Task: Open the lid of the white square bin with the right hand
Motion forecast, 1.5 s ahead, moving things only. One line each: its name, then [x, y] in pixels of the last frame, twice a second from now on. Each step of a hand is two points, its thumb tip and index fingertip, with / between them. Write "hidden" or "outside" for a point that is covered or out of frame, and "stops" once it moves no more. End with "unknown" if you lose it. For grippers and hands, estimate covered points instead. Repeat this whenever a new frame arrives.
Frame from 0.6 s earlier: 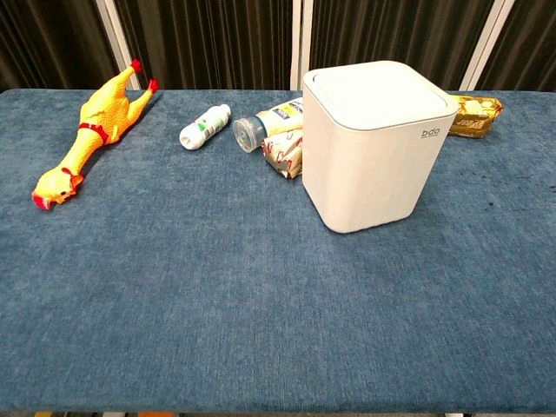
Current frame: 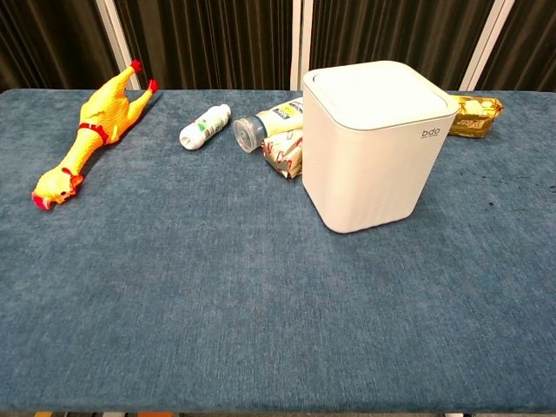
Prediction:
white square bin with hinged lid: [372, 142] [372, 142] [366, 142] [370, 129]
black and white robot hand: outside [450, 129]/[402, 70] [414, 154]/[372, 111] outside

